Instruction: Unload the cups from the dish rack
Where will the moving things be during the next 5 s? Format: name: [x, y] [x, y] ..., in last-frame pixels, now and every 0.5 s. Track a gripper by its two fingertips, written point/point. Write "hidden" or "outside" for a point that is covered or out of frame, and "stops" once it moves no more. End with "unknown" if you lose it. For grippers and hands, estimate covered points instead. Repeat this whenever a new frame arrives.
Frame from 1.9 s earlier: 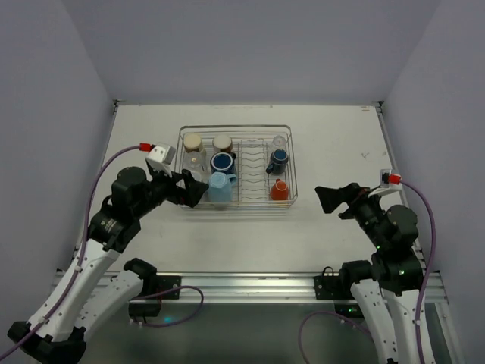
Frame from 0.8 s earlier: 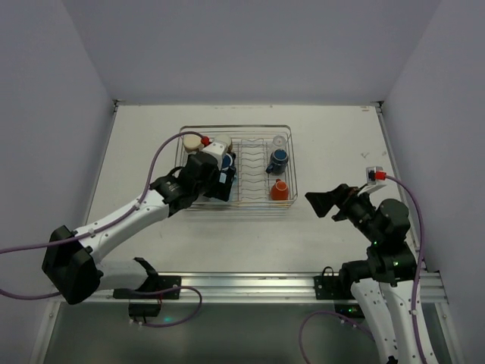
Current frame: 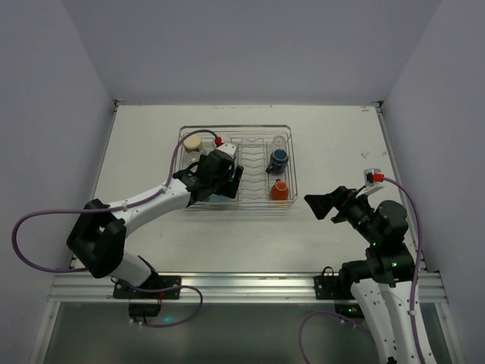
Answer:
light blue mug: [221, 187] [221, 187] [226, 169] [253, 166] [260, 171] [265, 176] [314, 134] [319, 144] stops
robot's left gripper: [211, 180]/[233, 188] [210, 180]/[231, 186] [206, 164]/[228, 169] [237, 160]/[251, 163] [247, 168]/[256, 170] [234, 162]/[249, 168] [195, 176]/[219, 186] [191, 185]/[215, 197] [193, 186]/[217, 198] [194, 185]/[219, 195] [205, 168]/[231, 174]
robot's right gripper: [306, 195]/[324, 195] [304, 195]/[321, 194] [285, 191]/[294, 187] [268, 190]/[273, 184] [256, 185]/[258, 179] [259, 183]/[259, 182] [306, 133]/[308, 134] [309, 141]/[311, 141] [308, 144]/[311, 145] [307, 138]/[321, 139] [296, 145]/[319, 146]

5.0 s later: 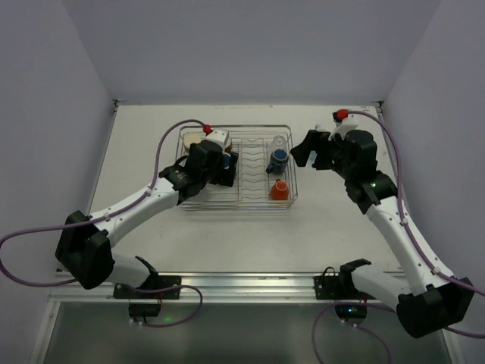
large dark blue mug: [223, 168] [223, 168] [223, 168] [224, 165] [228, 159] [244, 169] [250, 168] [260, 170] [300, 169] [339, 160] [353, 154]
robot's left gripper: [205, 167]/[231, 173] [210, 160]/[235, 165] [211, 161]/[235, 166] [209, 162]/[231, 166] [214, 155]/[235, 156] [231, 164]/[243, 163] [241, 167]/[248, 167] [238, 172]/[247, 172] [194, 167]/[216, 176] [186, 188]/[210, 199] [186, 189]/[210, 201]
robot's right gripper: [293, 150]/[316, 150] [284, 172]/[305, 169] [282, 173]/[303, 170] [277, 173]/[296, 170] [264, 176]/[274, 172] [254, 180]/[260, 174] [242, 187]/[245, 182] [245, 188]/[245, 187] [279, 175]/[280, 175] [331, 152]/[333, 153] [348, 144]/[350, 145]

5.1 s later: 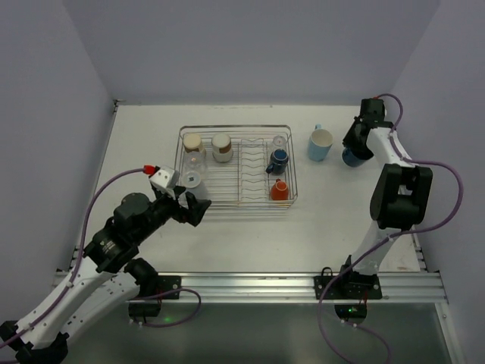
cream cup with brown band: [222, 147] [222, 147] [222, 147] [222, 147] [222, 147] [222, 147] [222, 147] [228, 161] [230, 179] [230, 184] [222, 218]
robot's left gripper: [186, 189]/[210, 201] [187, 189]/[211, 200] [190, 188]/[214, 197] [207, 149]/[234, 154] [212, 137]/[237, 140] [208, 141]/[232, 144] [211, 143]/[230, 145] [217, 163]/[229, 164] [222, 177]/[227, 178] [222, 174]/[230, 178] [153, 160]/[181, 160]
robot's right gripper: [347, 145]/[349, 146] [343, 145]/[348, 148] [343, 129]/[362, 141] [315, 159]/[332, 166] [303, 172]/[318, 174] [299, 175]/[313, 175] [291, 179]/[304, 178] [261, 188]/[268, 184] [235, 197]/[239, 192] [234, 186]/[234, 185] [223, 226]/[223, 226]

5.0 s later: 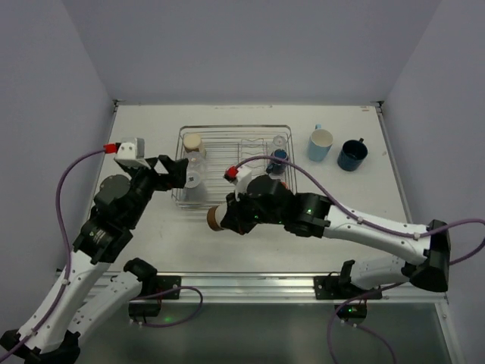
cream cup with brown band: [222, 218] hidden hidden [227, 233] stops
pale grey footed mug: [195, 187] [195, 187] [195, 187] [195, 187] [195, 187] [195, 187] [196, 185] [208, 177] [237, 176] [250, 184] [262, 181]
robot's left gripper: [158, 159]/[186, 159] [113, 178]/[143, 169] [114, 179]/[144, 171] [169, 176]/[196, 176] [181, 184]/[207, 184] [182, 182]/[207, 182] [183, 178]/[202, 177] [193, 164]/[211, 163] [223, 162]/[233, 163] [238, 171]/[244, 173] [228, 164]/[241, 171]
robot's right gripper: [223, 223]/[223, 223] [223, 242]/[223, 242] [217, 245]/[228, 234] [238, 230]/[252, 218] [250, 235]/[265, 222] [250, 237]/[263, 225] [245, 240]/[260, 227] [233, 212]/[248, 203] [241, 199]/[252, 191] [243, 192]/[248, 183] [250, 190]/[251, 189]

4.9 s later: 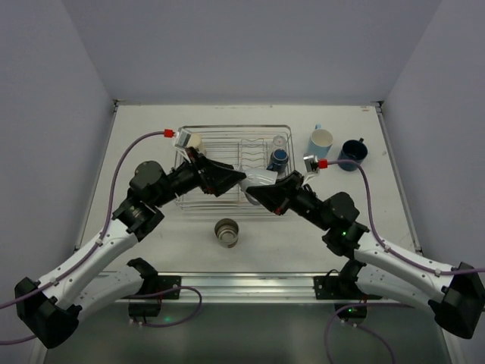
pale grey footed mug: [258, 184] [295, 170] [328, 173] stops
large clear glass: [195, 164] [195, 164] [195, 164] [195, 164] [195, 164] [195, 164] [195, 164] [195, 164] [204, 167] [227, 176] [242, 181]
robot's left gripper: [233, 167]/[244, 173] [184, 168]/[209, 177] [177, 180]/[204, 188] [178, 180]/[204, 188] [180, 177]/[207, 183] [182, 167]/[210, 169] [181, 161]/[207, 161] [188, 159]/[207, 158] [188, 153]/[208, 152] [214, 162]/[227, 163] [230, 173]/[235, 176]
robot's right gripper: [248, 188]/[249, 187] [305, 163]/[307, 163] [318, 175]/[321, 176] [316, 175]/[319, 175] [315, 158]/[330, 161] [294, 177]/[311, 177] [281, 195]/[296, 191] [279, 197]/[293, 192] [273, 194]/[286, 190] [246, 194]/[255, 189] [242, 184]/[246, 180]

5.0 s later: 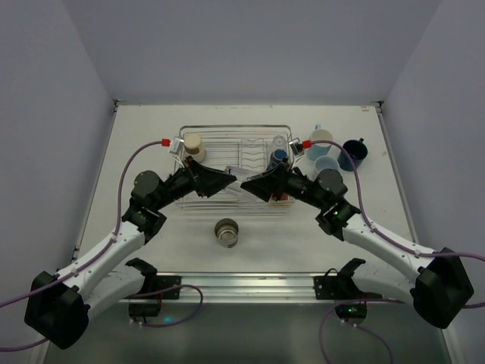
large clear glass: [242, 181] [258, 177] [350, 161] [360, 176] [359, 185] stops
cream cup with brown band: [194, 147] [194, 147] [194, 147] [194, 147] [194, 147] [194, 147] [194, 147] [194, 147] [194, 147] [195, 147] [207, 143]
robot's left gripper: [230, 173]/[235, 176] [224, 169]/[236, 175] [195, 173]/[216, 184] [188, 186]/[210, 197] [187, 185]/[209, 197] [186, 185]/[209, 194] [184, 163]/[210, 167] [185, 148]/[211, 147] [179, 141]/[204, 139] [185, 143]/[205, 142] [192, 139]/[209, 137]
robot's right gripper: [242, 184]/[247, 180] [252, 182]/[252, 182] [339, 158]/[340, 158] [356, 171]/[357, 171] [349, 181]/[349, 182] [343, 176]/[353, 182] [330, 158]/[345, 164] [296, 191]/[308, 190] [294, 196]/[304, 193] [290, 198]/[299, 195] [273, 197]/[283, 193]

